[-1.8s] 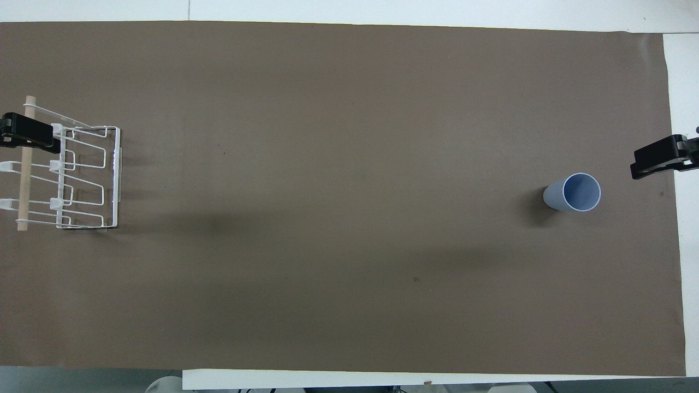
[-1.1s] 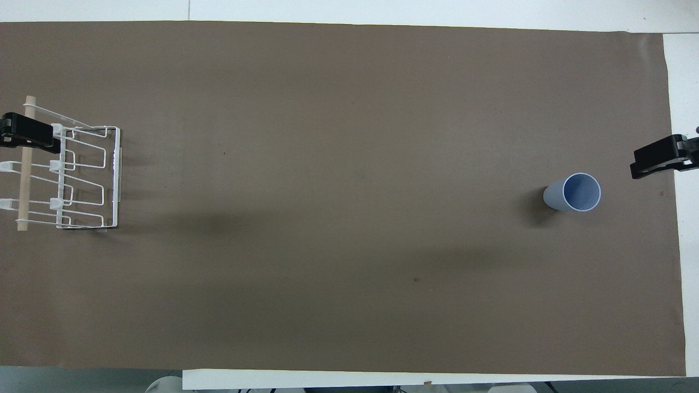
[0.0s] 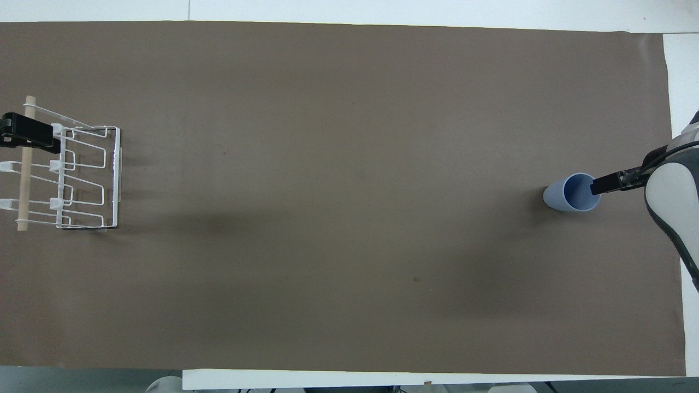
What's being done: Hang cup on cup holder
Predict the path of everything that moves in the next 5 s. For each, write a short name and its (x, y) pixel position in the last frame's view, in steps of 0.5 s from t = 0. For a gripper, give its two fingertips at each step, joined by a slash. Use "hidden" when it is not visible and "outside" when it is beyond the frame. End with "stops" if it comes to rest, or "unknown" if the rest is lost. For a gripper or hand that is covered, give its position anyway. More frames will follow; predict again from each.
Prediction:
blue plastic cup: (572, 193) (572, 193) (572, 193) (572, 193) (574, 195) (562, 184) (460, 177) (359, 171) (305, 176) (278, 187) (278, 187)
robot's left gripper: (53, 146)/outside (53, 146)/outside (53, 146)/outside (53, 146)/outside (53, 146)/outside (53, 146)/outside (54, 150)/outside (46, 154)/outside (90, 143)/(43, 171) (171, 122)/(150, 177) (226, 139)/(218, 198)
robot's right gripper: (636, 182)/(594, 190) (624, 185)/(588, 192) (616, 185)/(582, 190) (607, 190)/(579, 195) (591, 194)/(589, 194) (585, 184)/(583, 185) (477, 180)/(475, 180) (380, 179)/(379, 178) (328, 186)/(327, 185) (299, 197)/(297, 196) (300, 198)/(298, 197)

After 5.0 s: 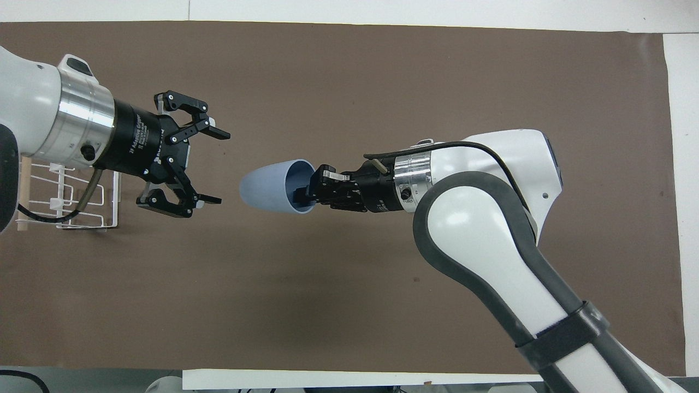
blue plastic cup: (278, 187) (279, 187) (283, 187) (288, 189) (289, 190) (238, 199) hidden hidden hidden (15, 91) (31, 108)
robot's left gripper: (226, 139)/(218, 198) (269, 159)/(267, 216) (281, 164)/(280, 210) (284, 162)/(283, 208) (290, 165)/(288, 211) (237, 174)/(228, 217) (98, 178)/(82, 219) (39, 139)/(17, 176) (21, 77)/outside (24, 82)/(3, 118) (42, 100)/(24, 135)
robot's right gripper: (300, 198)/(298, 197) (300, 198)/(298, 197) (303, 201)/(301, 200) (305, 199)/(303, 197) (326, 197)/(301, 179) (441, 168)/(407, 154) (571, 158)/(521, 155) (679, 158)/(612, 159) (674, 156)/(610, 161) (672, 163)/(608, 169) (689, 165)/(624, 168)

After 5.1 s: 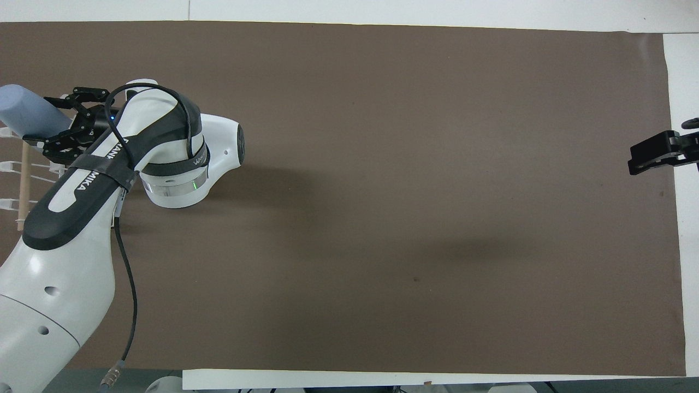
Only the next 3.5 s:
blue plastic cup: (31, 114) (34, 119) (39, 120) (61, 122) (76, 135) stops
robot's left gripper: (42, 103)/(25, 138) (43, 108)/(28, 142) (51, 108)/(37, 142) (65, 102)/(51, 139) (61, 89)/(49, 135) (40, 126)/(1, 170) (81, 149)/(23, 171) (73, 154)/(16, 162)

